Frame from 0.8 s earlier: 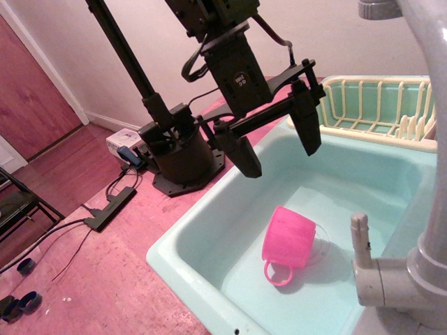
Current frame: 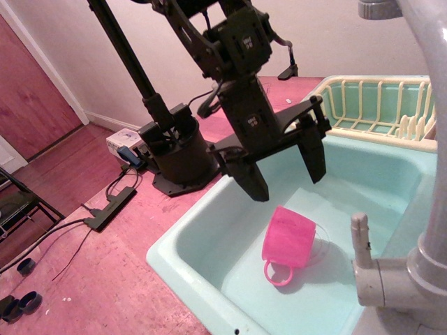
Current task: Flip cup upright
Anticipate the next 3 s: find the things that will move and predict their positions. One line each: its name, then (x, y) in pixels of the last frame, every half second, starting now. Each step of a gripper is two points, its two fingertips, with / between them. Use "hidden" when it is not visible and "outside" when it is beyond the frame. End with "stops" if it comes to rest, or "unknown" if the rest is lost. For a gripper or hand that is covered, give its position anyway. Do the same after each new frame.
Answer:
pink plastic cup: (288, 240) (288, 240) (283, 242) (281, 245) (267, 253) (253, 261) (252, 261)
black robot gripper: (264, 200)/(316, 181) (259, 219)/(309, 205) (259, 226)/(295, 218) (267, 229)/(292, 227) (272, 243)/(292, 242) (273, 250)/(292, 249) (260, 224)/(306, 216)

